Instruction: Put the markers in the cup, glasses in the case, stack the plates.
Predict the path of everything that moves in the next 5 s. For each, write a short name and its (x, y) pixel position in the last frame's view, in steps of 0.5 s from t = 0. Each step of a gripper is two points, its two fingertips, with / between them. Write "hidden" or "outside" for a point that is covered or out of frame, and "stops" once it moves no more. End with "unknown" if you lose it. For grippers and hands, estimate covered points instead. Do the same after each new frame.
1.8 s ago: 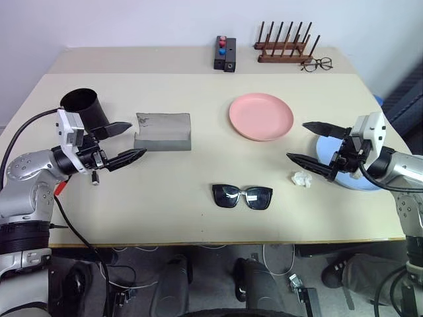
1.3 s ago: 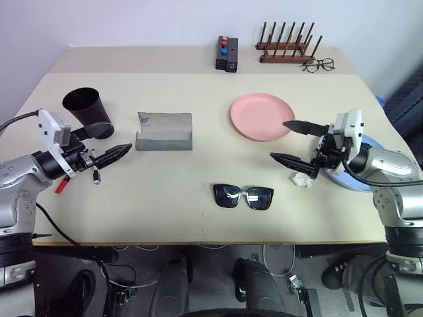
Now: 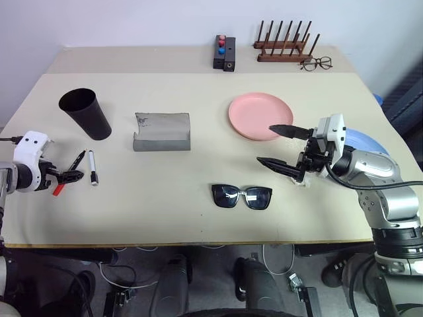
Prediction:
black marker with red cap: (69, 173) (65, 175) (60, 188) (59, 200) (59, 200) (57, 188) (54, 169) (42, 92) (47, 61) (63, 67) (71, 76)
left gripper: (79, 174)/(85, 174) (71, 173)/(75, 174) (64, 184)/(67, 186) (73, 189)/(78, 191) (78, 182)/(82, 185) (72, 168)/(75, 171) (64, 148)/(67, 151) (37, 66)/(41, 69) (36, 34)/(40, 37) (52, 42)/(57, 45) (61, 53)/(67, 56)
right gripper: (268, 127)/(256, 158) (270, 127)/(258, 157) (271, 126)/(258, 156) (271, 125)/(259, 155) (273, 127)/(260, 157) (274, 127)/(261, 157) (276, 125)/(262, 155) (275, 125)/(262, 154) (275, 124)/(261, 153) (274, 124)/(261, 153) (277, 117)/(264, 146)

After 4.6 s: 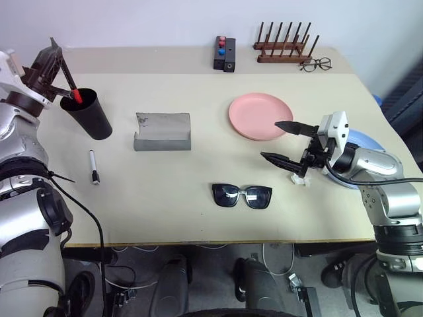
black marker with red cap: (66, 70) (72, 78) hidden hidden (89, 111) (89, 111) (89, 111) (89, 111) (89, 111) hidden (89, 111)
white marker with black cap: (93, 168) (93, 168) (93, 168) (93, 168) (93, 168) (93, 168) (93, 168) (95, 167) (109, 157) (107, 97) (61, 51)
left gripper: (56, 46)/(61, 48) (63, 55)/(68, 57) (71, 64)/(90, 68) (85, 81)/(109, 87) (99, 131)/(105, 136) (95, 148)/(102, 152) (97, 144)/(105, 148) (97, 148)/(104, 152) (111, 142)/(115, 145) (105, 80)/(108, 83) (52, 32)/(58, 34)
right gripper: (274, 124)/(260, 153) (278, 115)/(264, 145) (279, 117)/(265, 147) (278, 119)/(264, 148) (273, 115)/(260, 145) (272, 115)/(259, 144) (272, 117)/(259, 146) (275, 117)/(260, 146) (275, 116)/(260, 144) (271, 115)/(257, 143) (270, 114)/(256, 142)

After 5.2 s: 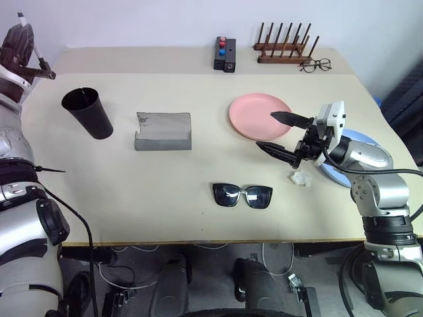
white marker with black cap: (34, 44) (61, 79) (79, 101) hidden (90, 114) (90, 114) (86, 116) (86, 116) (86, 116) (86, 116) hidden
gray glasses case: (163, 132) (163, 132) (163, 132) (163, 132) (163, 132) (158, 132) (155, 159) (166, 192) (164, 195) stops
left gripper: (24, 24)/(30, 26) (52, 61)/(57, 63) (73, 48)/(94, 55) (132, 69)/(152, 88) (165, 133)/(173, 155) (168, 141)/(172, 145) (159, 172)/(163, 177) (168, 208)/(172, 216) (173, 196)/(176, 210) (178, 151)/(180, 183) (152, 129)/(162, 161)
right gripper: (270, 114)/(256, 142) (272, 114)/(258, 143) (273, 114)/(258, 143) (274, 115)/(259, 144) (282, 122)/(264, 150) (284, 121)/(266, 149) (284, 119)/(266, 147) (282, 120)/(264, 148) (281, 122)/(263, 150) (276, 125)/(260, 155) (247, 166)/(238, 195)

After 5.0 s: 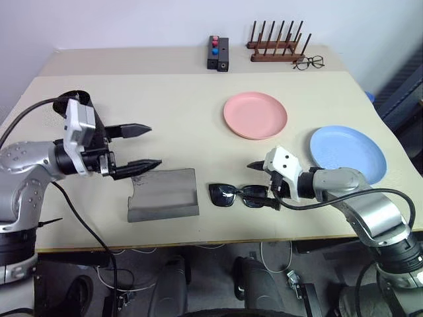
black marker with red cap: (89, 111) (89, 111) (94, 110) (99, 108) (99, 108) (99, 108) (99, 108) hidden hidden hidden (99, 108)
gray glasses case: (164, 195) (164, 195) (169, 192) (174, 189) stops
black sunglasses: (242, 196) (242, 196) (245, 196) (248, 196) (248, 196) (248, 196) (241, 188) (221, 168) (200, 147) (181, 175) (173, 193)
blue plate: (351, 157) (351, 157) (356, 158) (361, 160) stops
left gripper: (152, 129)/(162, 161) (164, 131)/(176, 163) (207, 151)/(208, 180) (250, 171)/(239, 197) (250, 178)/(241, 201) (254, 185)/(250, 198) (243, 181)/(242, 186) (222, 160)/(222, 166) (200, 139)/(202, 145) (182, 169)/(184, 174) (175, 187)/(176, 192)
right gripper: (247, 166)/(238, 195) (247, 133)/(235, 160) (284, 133)/(269, 166) (321, 133)/(303, 171) (319, 133)/(299, 170) (318, 132)/(297, 169) (317, 130)/(297, 167) (315, 129)/(295, 165) (313, 127)/(293, 164) stops

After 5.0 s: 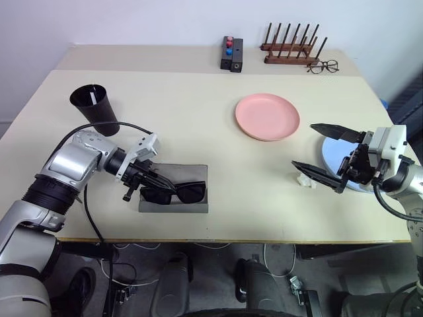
gray glasses case: (174, 189) (174, 191) (174, 194) (174, 194) (174, 194) (174, 193) (174, 193) (174, 194) (173, 198) (173, 202) (172, 204)
black sunglasses: (173, 193) (175, 198) (175, 201) (175, 198) (175, 196) (175, 189) (175, 189) (174, 191) (174, 197) (174, 202) hidden
left gripper: (175, 187)/(176, 192) (177, 195)/(178, 201) (178, 197)/(179, 204) (180, 192)/(177, 206) (181, 187)/(175, 208) (179, 178)/(174, 200) (178, 164)/(178, 178) (175, 156)/(177, 159) (173, 169)/(174, 172) (171, 182)/(172, 186) (171, 196)/(171, 201)

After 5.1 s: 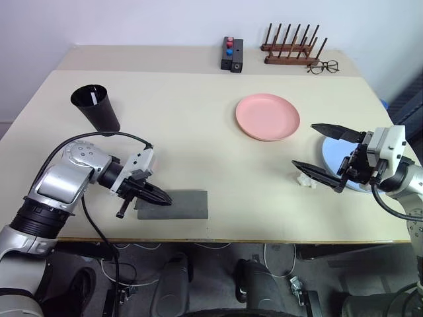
black marker with red cap: (99, 108) (99, 108) (99, 108) (99, 108) (99, 108) (96, 109) (90, 111) (86, 112) stops
white marker with black cap: (98, 111) (98, 111) (98, 111) (98, 111) (98, 111) (95, 112) (89, 114) (86, 116) stops
blue plate: (361, 160) (361, 160) (361, 160) (361, 160) (361, 160) (333, 144) (287, 116) (259, 105) (258, 110) (258, 116) (258, 118)
left gripper: (171, 199)/(171, 204) (175, 193)/(176, 197) (180, 125)/(183, 139) (187, 108)/(192, 135) (191, 111)/(196, 139) (190, 112)/(196, 140) (187, 111)/(195, 140) (184, 111)/(192, 139) (185, 116)/(192, 145) (187, 121)/(192, 151) (190, 125)/(194, 155)
right gripper: (311, 125)/(291, 160) (309, 125)/(290, 160) (306, 114)/(285, 141) (333, 139)/(309, 157) (341, 164)/(327, 174) (318, 157)/(311, 163) (280, 134)/(274, 140) (259, 125)/(253, 132) (278, 133)/(268, 145) (298, 141)/(283, 159) (309, 152)/(293, 170)

